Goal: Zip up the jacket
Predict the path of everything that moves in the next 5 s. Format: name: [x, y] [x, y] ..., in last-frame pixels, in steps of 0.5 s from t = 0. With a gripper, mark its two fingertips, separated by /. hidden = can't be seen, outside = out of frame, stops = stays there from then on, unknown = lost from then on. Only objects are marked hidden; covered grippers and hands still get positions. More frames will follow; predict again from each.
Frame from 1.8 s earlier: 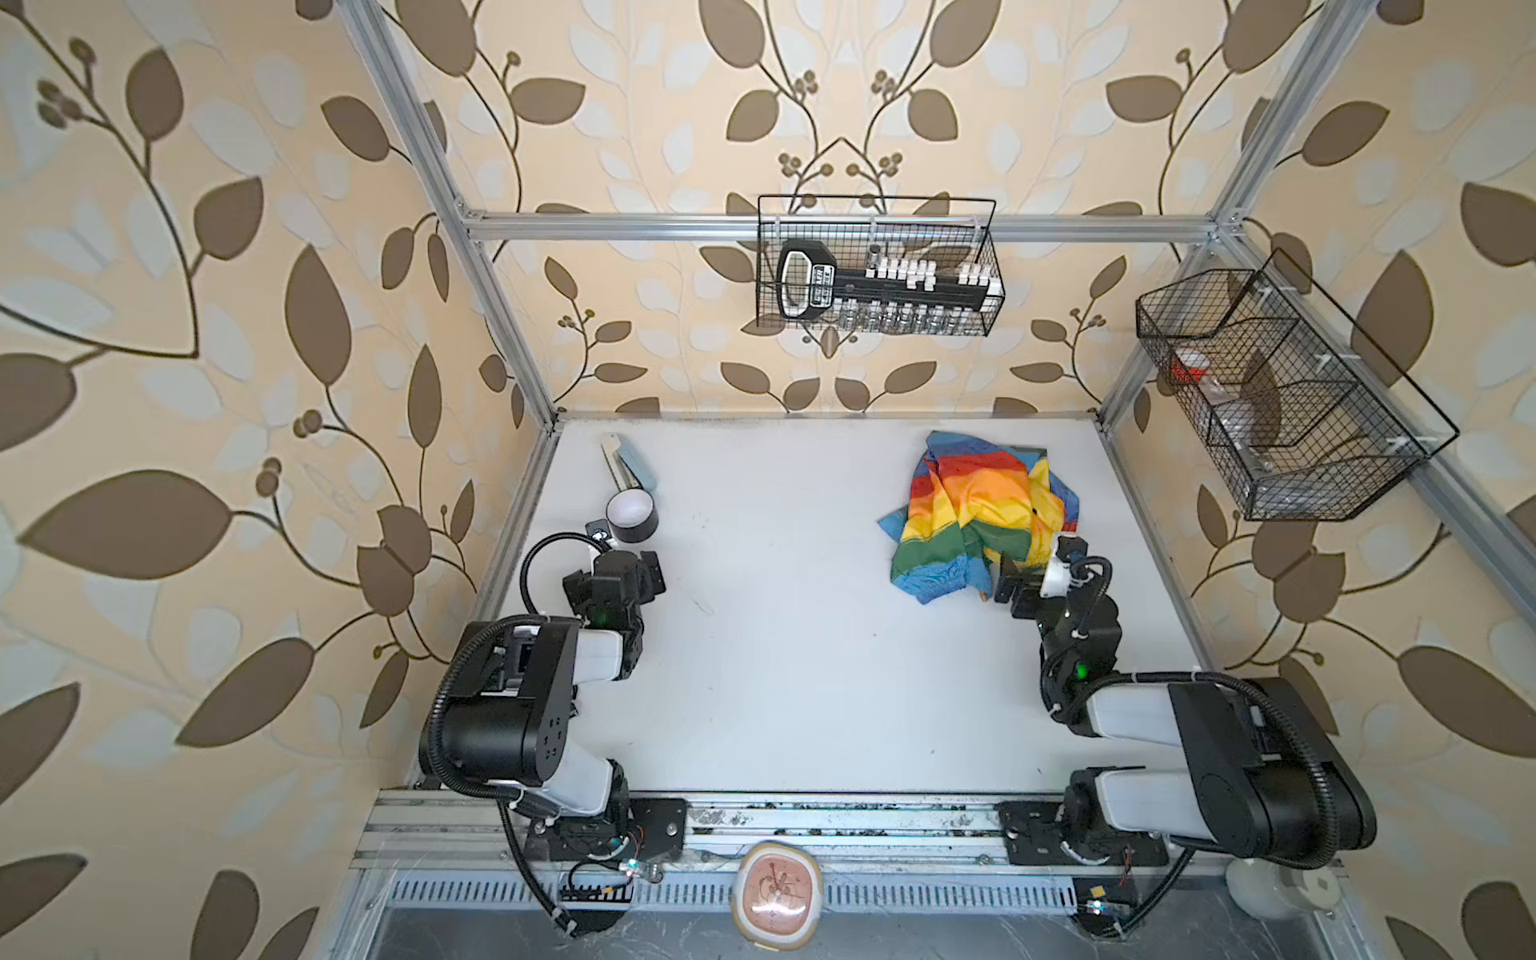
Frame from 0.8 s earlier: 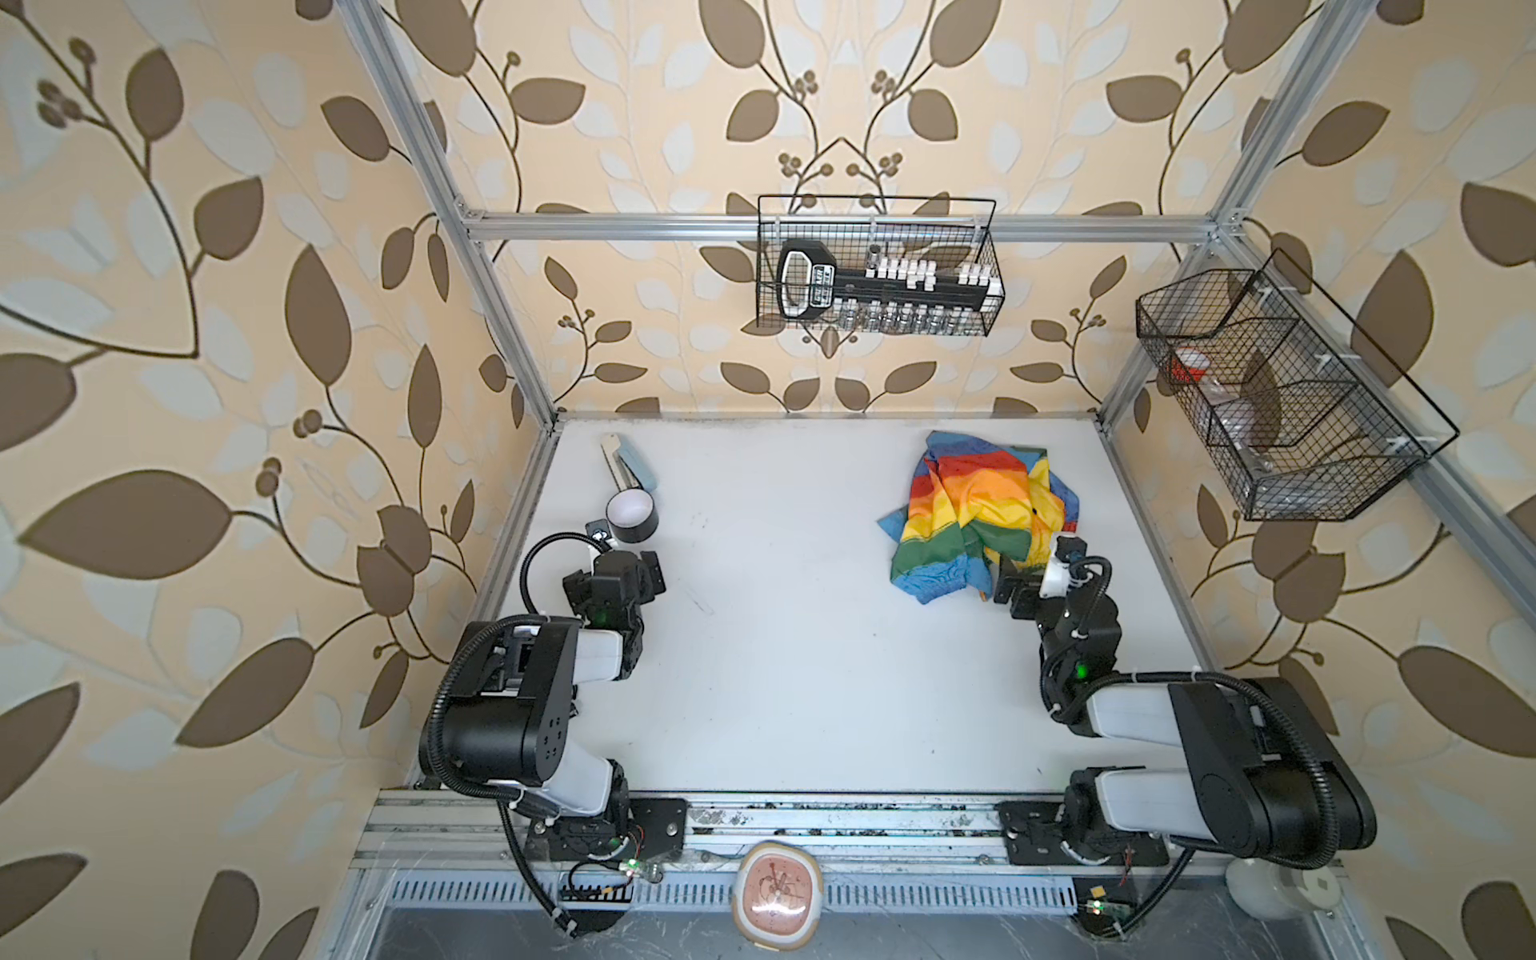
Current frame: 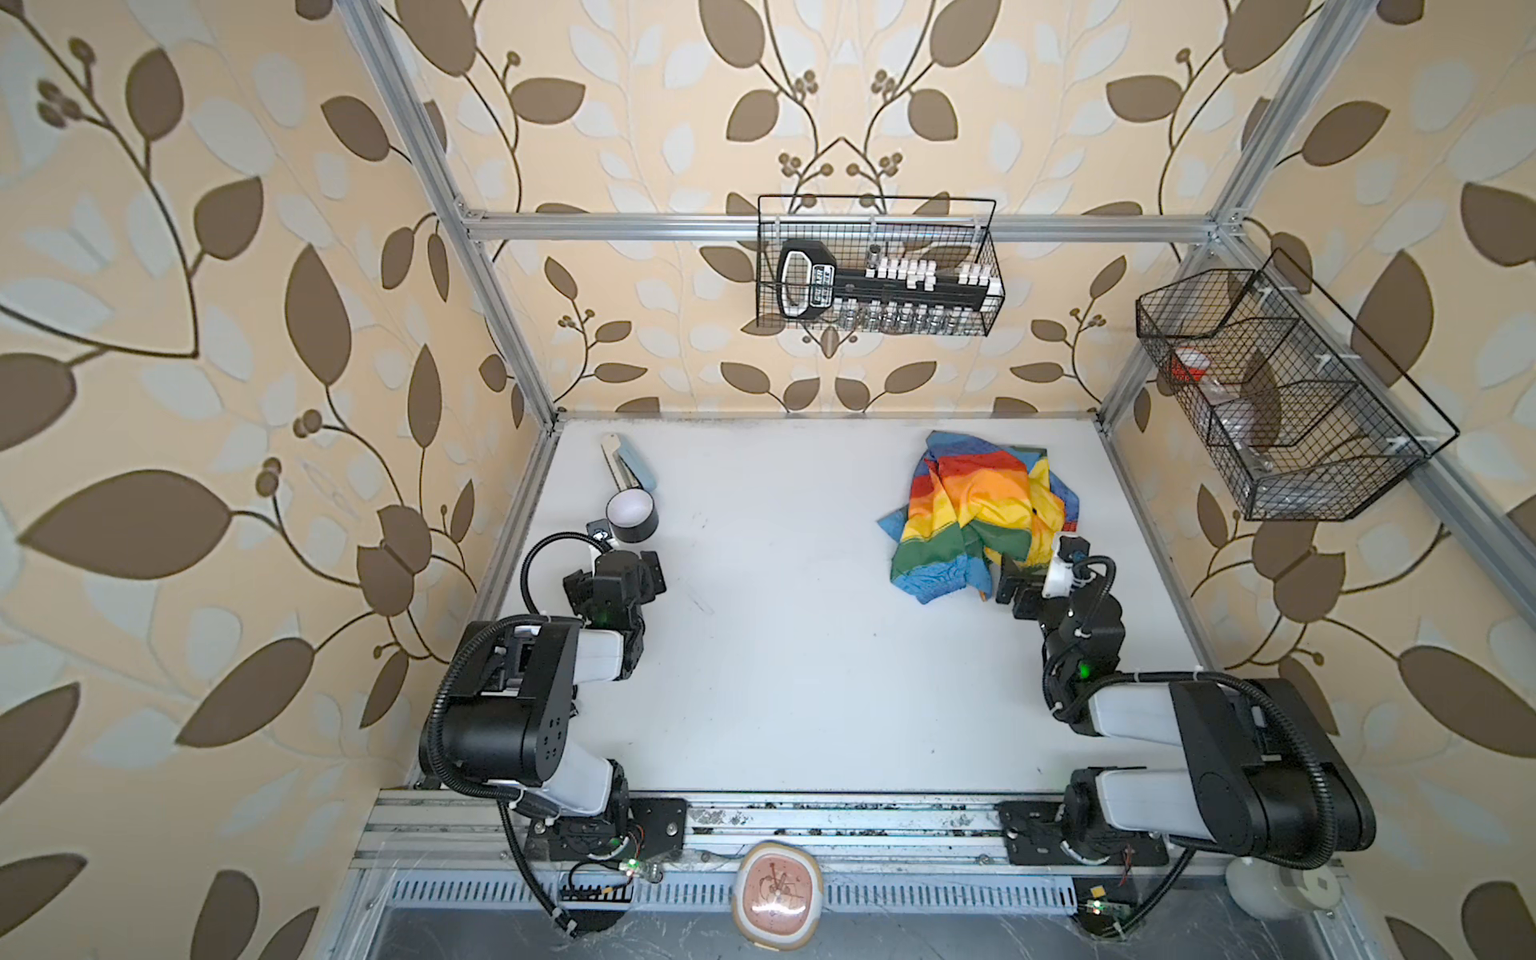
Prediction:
robot's left gripper: [585, 573]/[642, 557] [586, 573]/[643, 557] [586, 573]/[643, 557] [583, 550]/[641, 535] [531, 520]/[587, 477] [607, 572]/[657, 533] [706, 631]/[757, 604] [706, 625]/[756, 598] [692, 626]/[742, 597] [665, 625]/[712, 589] [678, 612]/[724, 577]
robot's right gripper: [1005, 556]/[1066, 559] [1005, 556]/[1066, 558] [1005, 556]/[1066, 558] [1014, 543]/[1076, 548] [1087, 522]/[1146, 557] [1026, 561]/[1071, 589] [934, 549]/[990, 563] [925, 568]/[948, 573] [868, 579]/[869, 579] [790, 585]/[791, 585] [891, 541]/[913, 543]

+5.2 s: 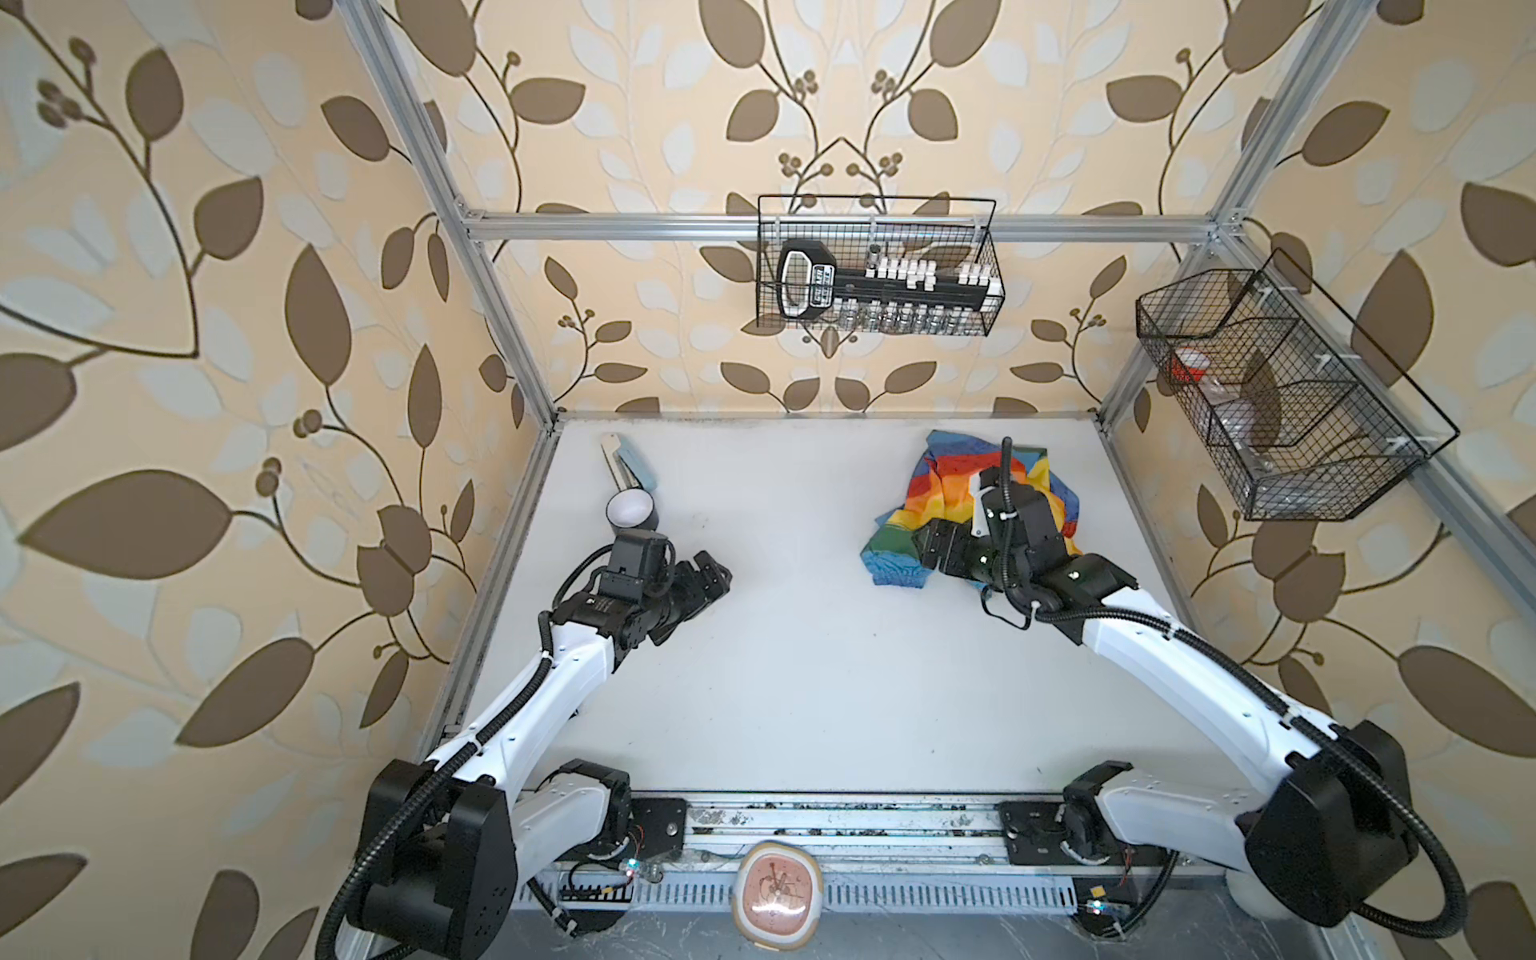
rainbow striped jacket: [977, 511] [966, 515] [940, 523] [852, 574] [886, 588] [902, 595] [898, 592] [886, 585] [826, 539] [805, 541] [799, 542]
robot's left gripper: [686, 611]/[730, 576] [700, 613]/[743, 580] [688, 612]/[731, 577] [640, 605]/[674, 559] [654, 593]/[689, 551] [736, 578]/[776, 547] [787, 541]/[803, 529] [802, 438]/[804, 437] [783, 342]/[784, 341] [771, 400]/[773, 400] [733, 385]/[735, 384]
robot's right gripper: [914, 536]/[961, 547] [895, 540]/[938, 552] [875, 540]/[876, 541] [729, 507]/[730, 507] [979, 493]/[980, 493] [1004, 554]/[1049, 583] [968, 588]/[1014, 608] [989, 579]/[991, 580] [992, 518]/[1023, 532] [905, 527]/[945, 543] [888, 513]/[925, 525]

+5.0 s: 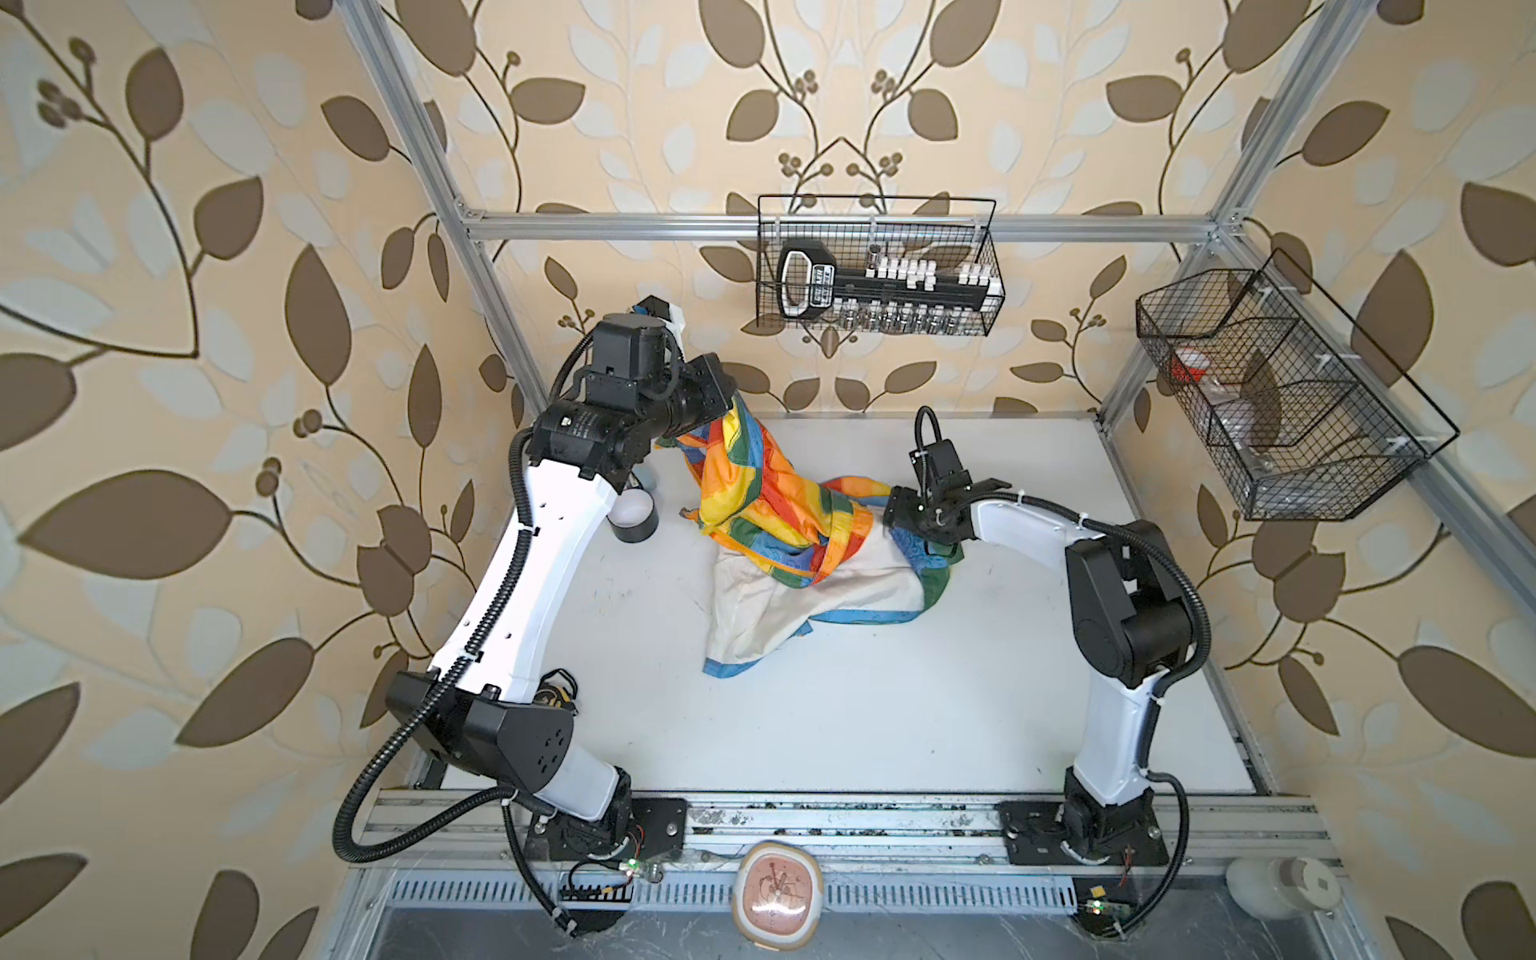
robot's left gripper: [733, 385]/[735, 384] [673, 369]/[675, 368] [659, 370]/[661, 368] [676, 371]/[678, 370] [692, 364]/[693, 363] [691, 363]/[692, 361] [675, 361]/[676, 359] [681, 418]/[704, 392] [711, 465]/[737, 445] [716, 487]/[745, 470] [735, 460]/[737, 459]
robot's right gripper: [888, 513]/[925, 525] [989, 457]/[990, 458] [1084, 496]/[1085, 497] [1049, 486]/[1051, 487] [1020, 483]/[1055, 510] [945, 587]/[980, 597] [929, 602]/[965, 610] [928, 603]/[959, 609] [933, 599]/[948, 602] [940, 606]/[942, 606] [950, 601]/[951, 601]

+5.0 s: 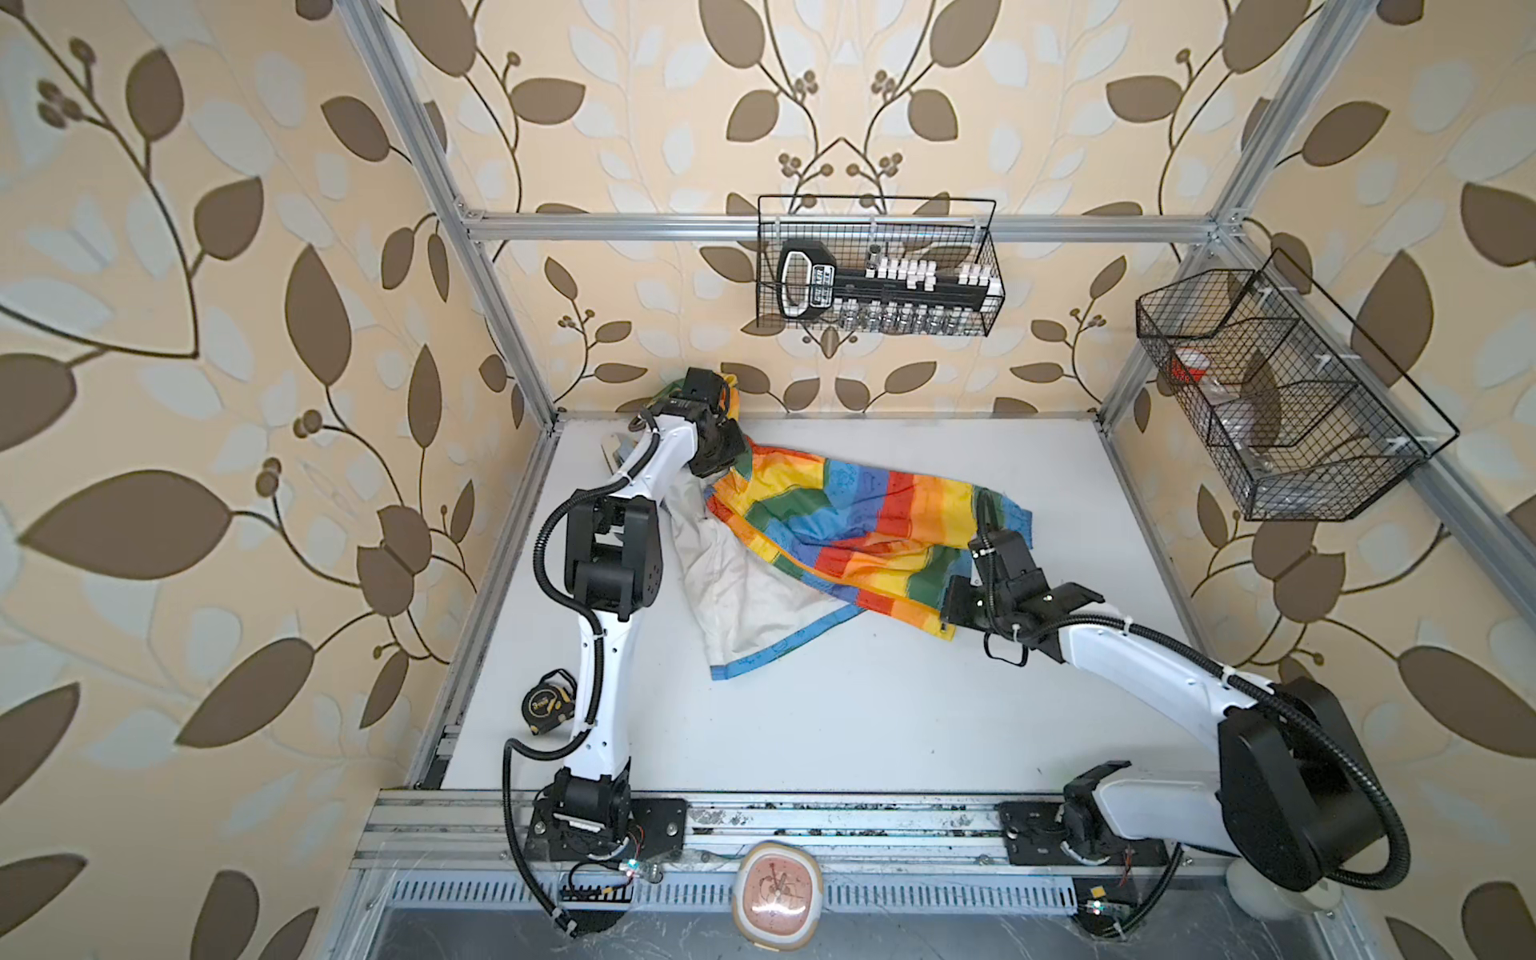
robot's left gripper: [735, 460]/[737, 459] [735, 417]/[736, 416] [768, 370]/[769, 369] [810, 390]/[811, 389] [812, 422]/[813, 421] [809, 429]/[830, 404] [776, 461]/[811, 427] [668, 466]/[710, 428] [607, 487]/[646, 452] [631, 483]/[664, 451] [660, 446]/[696, 426]
robot's right gripper: [950, 601]/[951, 601] [998, 586]/[999, 586] [978, 616]/[979, 616] [975, 658]/[976, 658] [972, 676]/[973, 677] [964, 667]/[991, 678] [952, 629]/[994, 643] [863, 612]/[910, 607] [738, 630]/[784, 611] [717, 642]/[761, 622] [725, 651]/[752, 639]

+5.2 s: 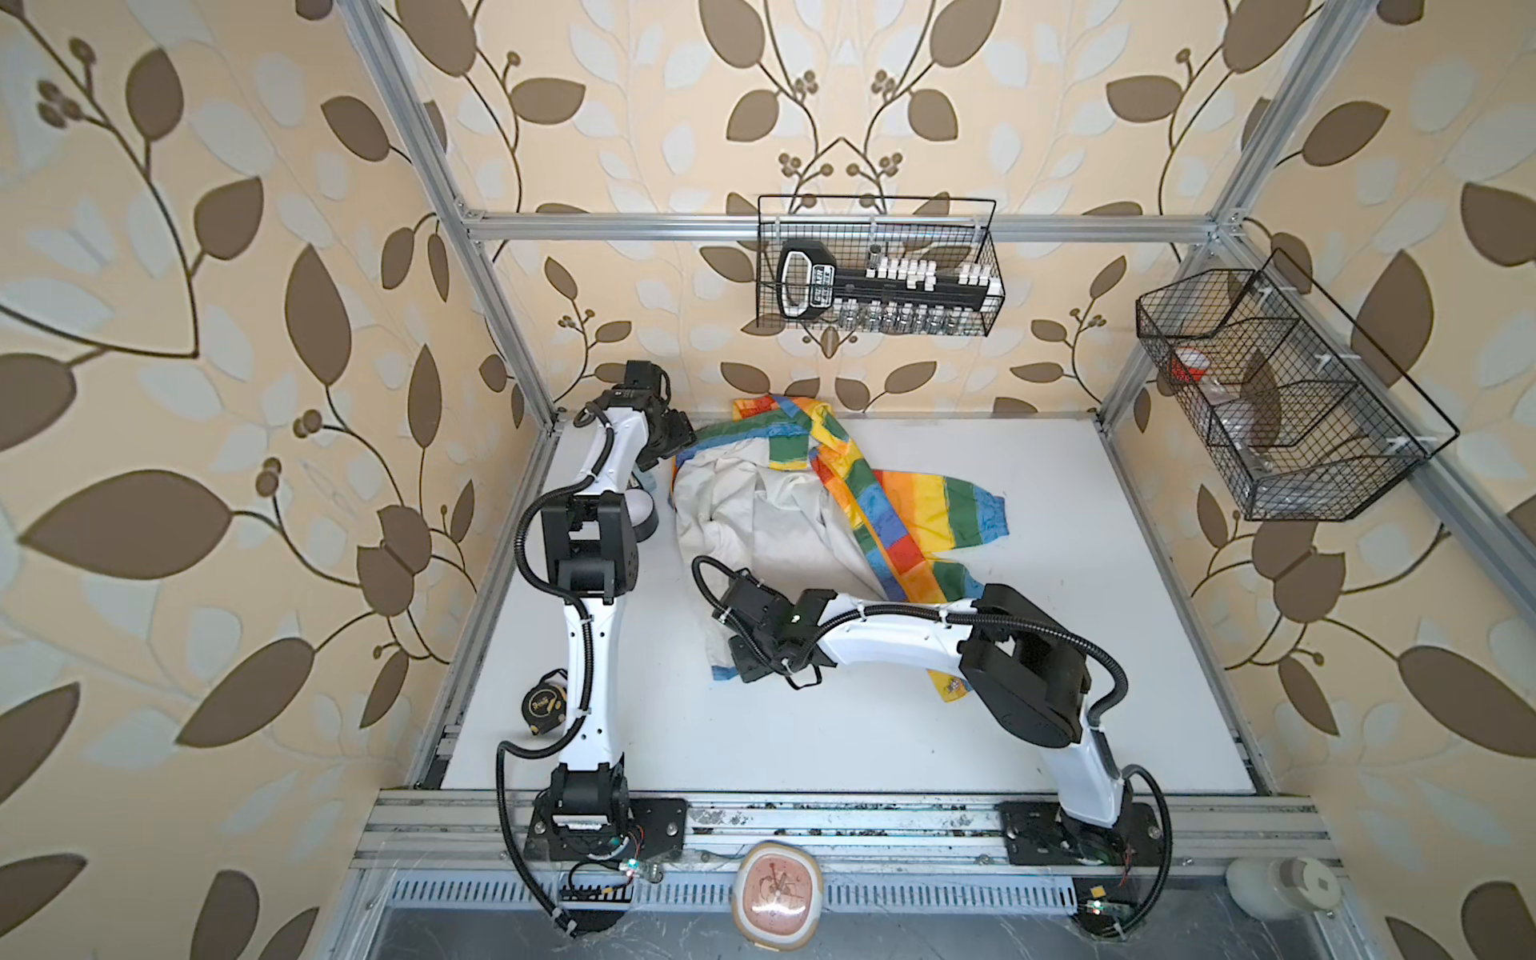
robot's left gripper: [662, 458]/[694, 441] [686, 453]/[688, 452] [673, 414]/[675, 413] [711, 388]/[713, 387] [763, 435]/[764, 434] [714, 453]/[715, 452] [710, 472]/[711, 471] [703, 468]/[704, 467] [681, 451]/[683, 450] [662, 426]/[664, 425] [770, 424]/[771, 424]
robot's right gripper: [749, 654]/[758, 650] [786, 641]/[787, 640] [827, 628]/[828, 628] [895, 607]/[897, 608] [851, 574]/[883, 570] [734, 647]/[765, 628] [730, 661]/[760, 644] [739, 658]/[744, 655] [738, 647]/[739, 647] [801, 641]/[802, 641] [928, 630]/[929, 630]

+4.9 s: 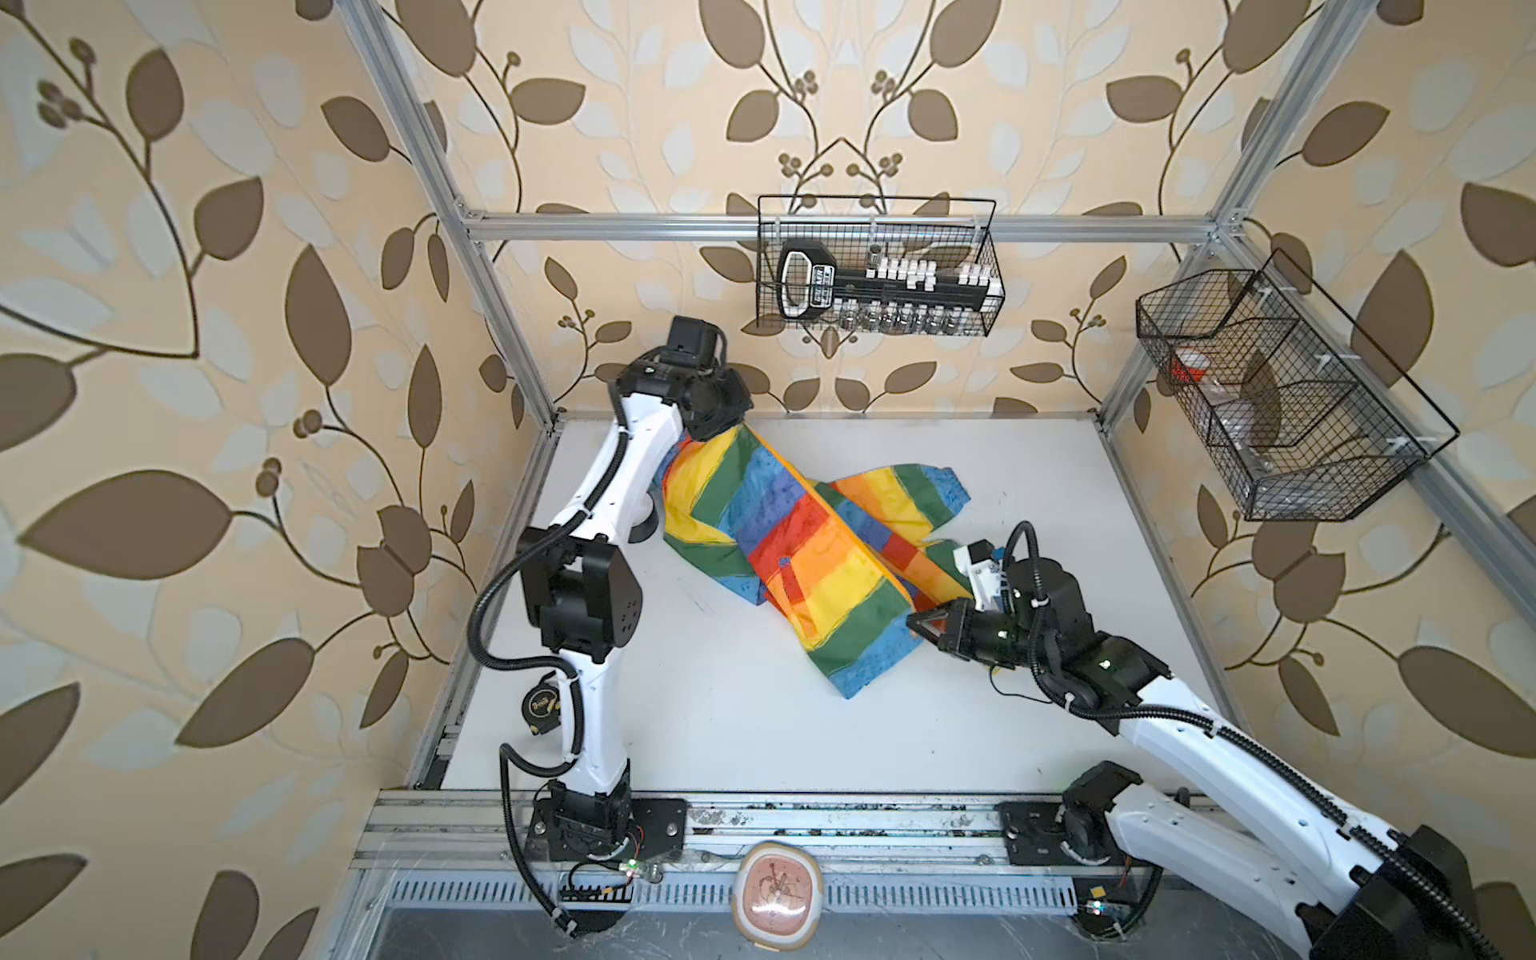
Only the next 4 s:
rainbow striped jacket: [814, 547] [832, 555] [834, 560] [832, 564] stops
robot's left gripper: [743, 414]/[745, 413] [770, 469]/[817, 448] [732, 484]/[764, 467] [730, 505]/[749, 494] [765, 480]/[781, 472] [778, 477]/[805, 463] [711, 484]/[751, 451] [702, 507]/[739, 472] [744, 620]/[771, 589]
robot's right gripper: [909, 622]/[910, 623] [948, 610]/[980, 626] [919, 566]/[942, 573] [913, 579]/[923, 582] [865, 630]/[872, 631] [843, 606]/[850, 607] [833, 576]/[856, 580] [908, 581]/[966, 589] [923, 674]/[952, 677]

